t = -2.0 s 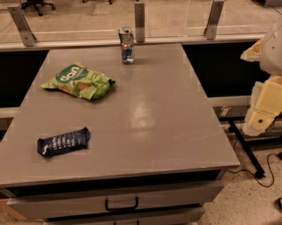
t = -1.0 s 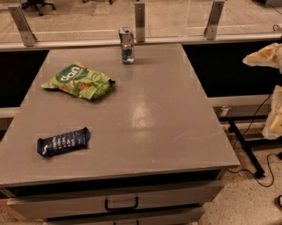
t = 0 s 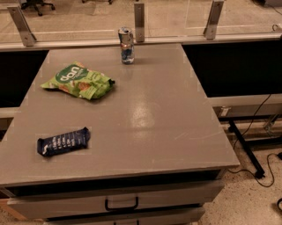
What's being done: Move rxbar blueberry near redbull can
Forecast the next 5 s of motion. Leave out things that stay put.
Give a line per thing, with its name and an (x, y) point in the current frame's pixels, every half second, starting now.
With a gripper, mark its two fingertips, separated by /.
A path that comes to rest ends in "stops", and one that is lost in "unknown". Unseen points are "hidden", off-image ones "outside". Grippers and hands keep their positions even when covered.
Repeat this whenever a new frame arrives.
robot gripper: outside outside outside (247, 87)/(267, 170) (210, 93)/(221, 172) (184, 95)/(185, 174) (184, 96)/(179, 173) (161, 93)/(150, 160) (139, 92)/(127, 151) (119, 95)/(107, 155) (112, 94)/(101, 156)

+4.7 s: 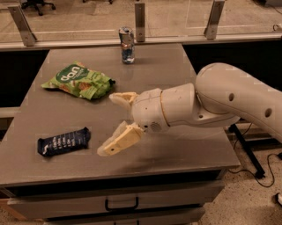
dark blue RXBAR blueberry bar: (64, 142) (64, 142) (64, 142) (64, 142) (64, 142) (64, 142) (64, 142) (66, 138) (71, 127) (79, 114) (95, 99)
robot gripper: (111, 97)/(100, 152) (113, 92)/(101, 158) (102, 93)/(89, 162) (87, 96)/(73, 164) (81, 99)/(66, 167) (77, 107)/(66, 161) (74, 115)/(66, 155) (73, 118)/(67, 146) (77, 111)/(71, 133) (84, 102)/(78, 119) (101, 87)/(94, 104)

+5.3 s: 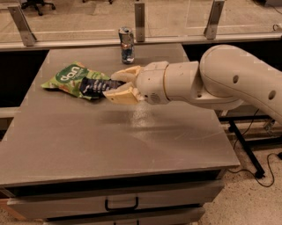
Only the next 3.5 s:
dark blue RXBAR blueberry bar: (105, 89) (118, 80) (130, 72) (139, 67) (147, 66) (146, 66) (144, 65) (144, 68)
robot gripper: (111, 77)/(104, 93) (124, 69)/(116, 85) (136, 61)/(128, 76) (145, 57)/(137, 71) (152, 57)/(145, 69) (151, 57)/(144, 69) (149, 57)/(141, 69) (158, 49)/(139, 77)

